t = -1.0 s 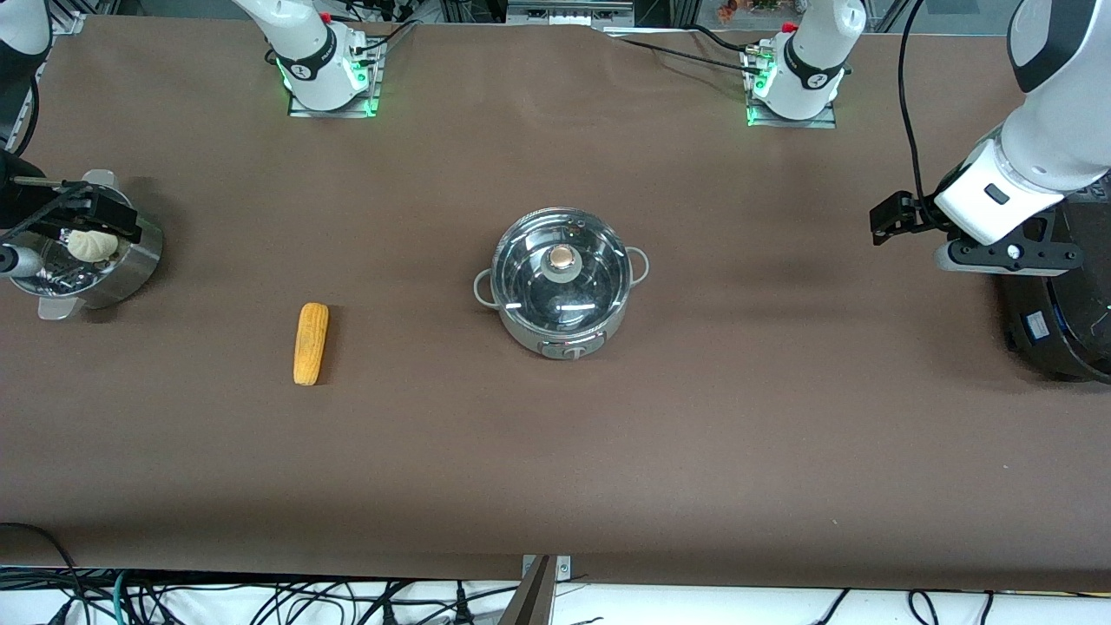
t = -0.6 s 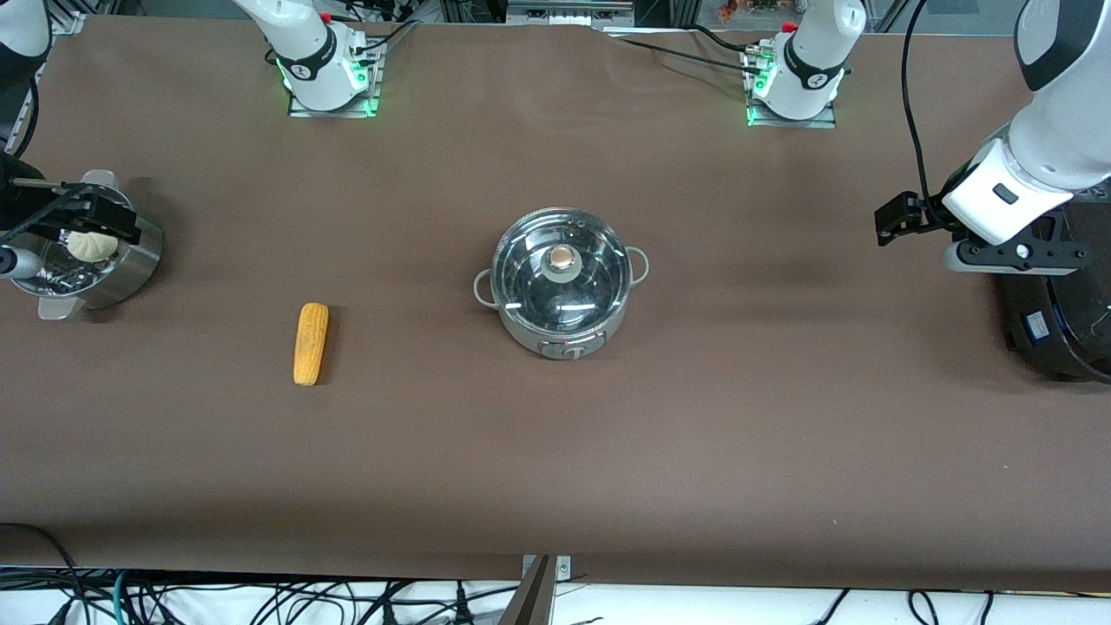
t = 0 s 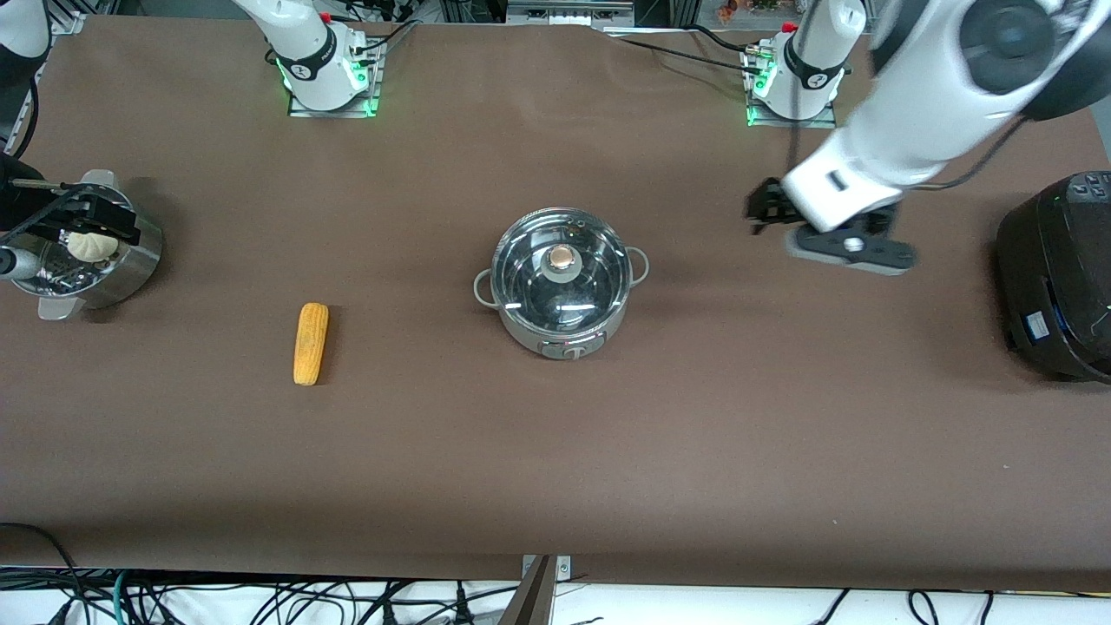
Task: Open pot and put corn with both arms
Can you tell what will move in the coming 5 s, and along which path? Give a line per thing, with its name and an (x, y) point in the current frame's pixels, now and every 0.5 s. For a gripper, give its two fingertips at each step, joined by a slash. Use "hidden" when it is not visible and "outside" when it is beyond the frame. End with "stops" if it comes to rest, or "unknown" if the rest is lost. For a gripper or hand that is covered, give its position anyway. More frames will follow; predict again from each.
glass pot lid with knob: (561, 269) (561, 269) (561, 269) (562, 269) (602, 270) (742, 281) (785, 318) (821, 349) stops
yellow corn cob: (311, 344) (311, 344) (311, 344) (311, 344) (311, 344) (318, 337) (351, 306) (390, 280) (460, 283) (530, 285) (558, 286)
robot's left gripper: (751, 229)/(817, 242) (542, 245)/(598, 242) (530, 268)/(581, 268) (545, 261)/(574, 261) (572, 257)/(601, 255) (781, 270)/(817, 273) (845, 336)/(873, 342) (826, 334)/(863, 343) (877, 233)/(946, 246) (892, 238)/(964, 238) (903, 240)/(974, 239)
robot's right gripper: (62, 236)/(135, 239) (90, 251)/(158, 254) (210, 324)/(263, 322) (282, 359)/(328, 358) (290, 350)/(333, 349) (299, 338)/(331, 337) (303, 336)/(324, 336) (403, 259)/(423, 257) (533, 253)/(551, 250) (546, 278)/(563, 277) (541, 281)/(569, 278)

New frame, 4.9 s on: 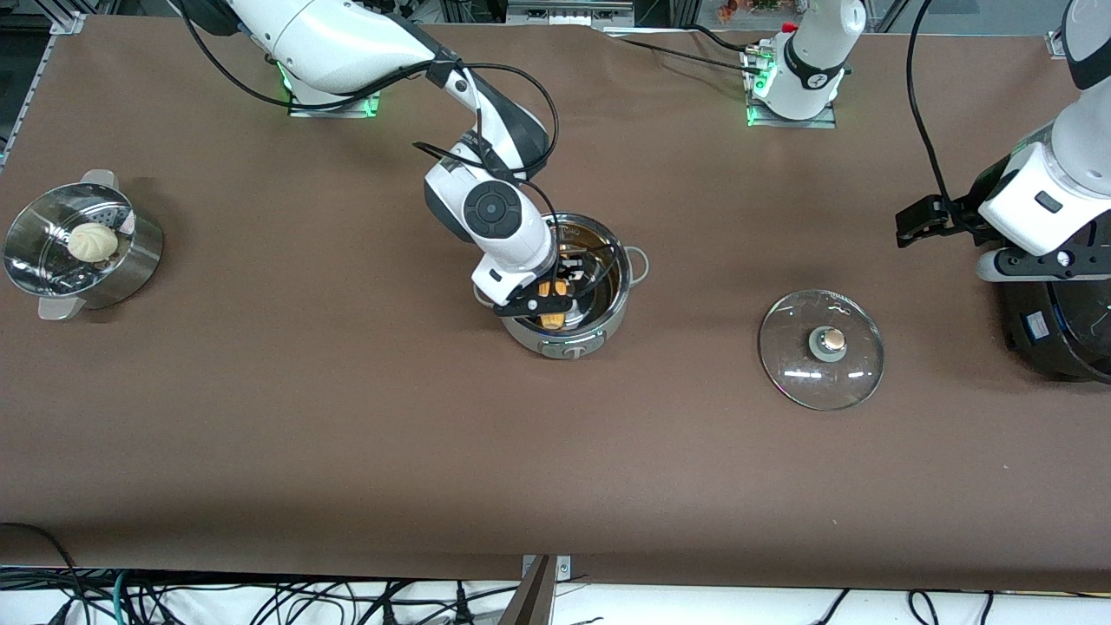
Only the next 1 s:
robot's right gripper: (542, 281)/(566, 279) (504, 271)/(557, 267) (256, 290)/(319, 301)

